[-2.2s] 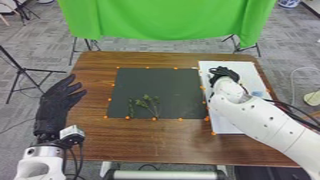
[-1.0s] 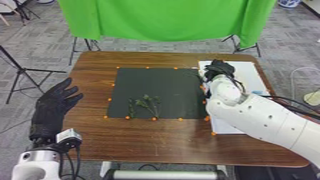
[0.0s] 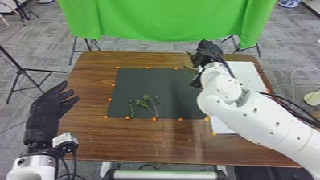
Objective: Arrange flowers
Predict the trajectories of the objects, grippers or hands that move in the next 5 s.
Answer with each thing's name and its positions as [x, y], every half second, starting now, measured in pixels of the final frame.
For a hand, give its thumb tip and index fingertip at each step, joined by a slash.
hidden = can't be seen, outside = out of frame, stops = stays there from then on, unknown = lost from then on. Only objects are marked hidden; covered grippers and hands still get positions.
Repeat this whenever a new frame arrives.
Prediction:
dark green forked sprig: [194, 63] [179, 94] [175, 104] stops
dark blue-grey flower: hidden [223, 89] [223, 89] [223, 89] hidden hidden hidden [231, 87] [231, 87] hidden hidden
right black-gloved robot hand: [195, 65]/[192, 59] [184, 93]/[181, 87] [182, 105]/[179, 100] [184, 104]/[181, 97] [204, 98]/[197, 92] [220, 96]/[212, 92] [227, 97]/[219, 93] [234, 98]/[227, 95] [230, 103]/[225, 100] [226, 102]/[223, 98] [227, 100]/[225, 95]

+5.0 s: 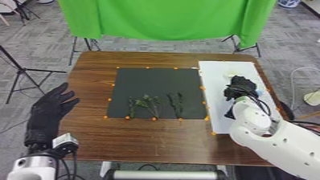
pale teal flower: hidden hidden [123, 99] [115, 103] [123, 101] [122, 110] [121, 111] [121, 105] stops
left black-gloved robot hand: [78, 100]/[74, 93] [71, 102]/[66, 95] [64, 104]/[58, 96] [65, 98]/[58, 91] [73, 92]/[68, 85] [75, 94]/[71, 87] [77, 95]/[73, 89] [74, 96]/[70, 89] [62, 99]/[57, 92] [65, 104]/[60, 98] [68, 106]/[63, 100]
right black-gloved robot hand: [227, 100]/[225, 95] [185, 100]/[181, 95] [142, 101]/[137, 95] [117, 104]/[112, 99] [125, 103]/[120, 97] [124, 112]/[119, 107] [124, 113]/[116, 108] [125, 108]/[116, 103] [133, 99]/[123, 92] [164, 86]/[153, 78] [219, 87]/[208, 81]

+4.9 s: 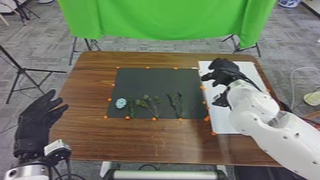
left black-gloved robot hand: [67, 106]/[62, 100] [70, 105]/[65, 99] [72, 104]/[66, 98] [73, 104]/[67, 97] [74, 103]/[68, 96] [74, 103]/[69, 96] [73, 103]/[67, 97] [74, 102]/[69, 95] [78, 99]/[73, 92] [82, 96]/[77, 89] [83, 99]/[79, 92]
right black-gloved robot hand: [214, 85]/[202, 78] [242, 95]/[233, 89] [249, 101]/[242, 98] [245, 102]/[239, 99] [241, 103]/[236, 100] [237, 104]/[233, 99] [233, 98]/[230, 92] [209, 92]/[205, 86] [170, 88]/[165, 82] [130, 84]/[126, 78] [129, 97]/[124, 91]

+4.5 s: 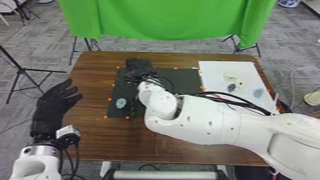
left black-gloved robot hand: [82, 96]/[77, 89] [83, 99]/[79, 92] [85, 101]/[81, 95] [87, 102]/[83, 95] [90, 99]/[86, 92] [90, 98]/[86, 91] [90, 99]/[86, 92] [76, 106]/[71, 99] [74, 116]/[68, 109] [78, 116]/[72, 109] [77, 115]/[72, 108]
right black-gloved robot hand: [130, 84]/[126, 78] [129, 97]/[124, 91] [129, 107]/[123, 101] [130, 102]/[124, 96] [132, 99]/[128, 93] [134, 98]/[129, 92] [133, 99]/[127, 92] [122, 101]/[112, 95] [163, 62]/[146, 47] [190, 69]/[173, 57] [235, 85]/[220, 75]

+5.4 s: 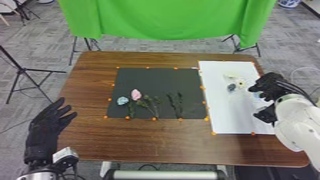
sky blue flower: [258, 93] [258, 93] [258, 93] [255, 96] [252, 98] [245, 91] [245, 91] hidden hidden hidden hidden
right black-gloved robot hand: [261, 96]/[249, 89] [262, 95]/[254, 91] [265, 97]/[258, 95] [259, 100]/[254, 98] [257, 102]/[253, 98] [249, 102]/[245, 97] [249, 98]/[244, 93] [243, 98]/[237, 94] [238, 98]/[232, 94] [239, 95]/[234, 91] [241, 93]/[236, 88]

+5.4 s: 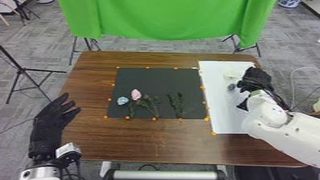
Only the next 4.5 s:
sky blue flower: hidden [195, 79] hidden hidden hidden [144, 98] [145, 98] stops
right black-gloved robot hand: [242, 91]/[238, 85] [212, 86]/[206, 82] [185, 88]/[180, 84] [161, 95]/[156, 91] [144, 101]/[139, 96] [147, 100]/[142, 95] [148, 100]/[142, 94] [149, 100]/[142, 93] [152, 97]/[144, 91] [183, 88]/[174, 83]

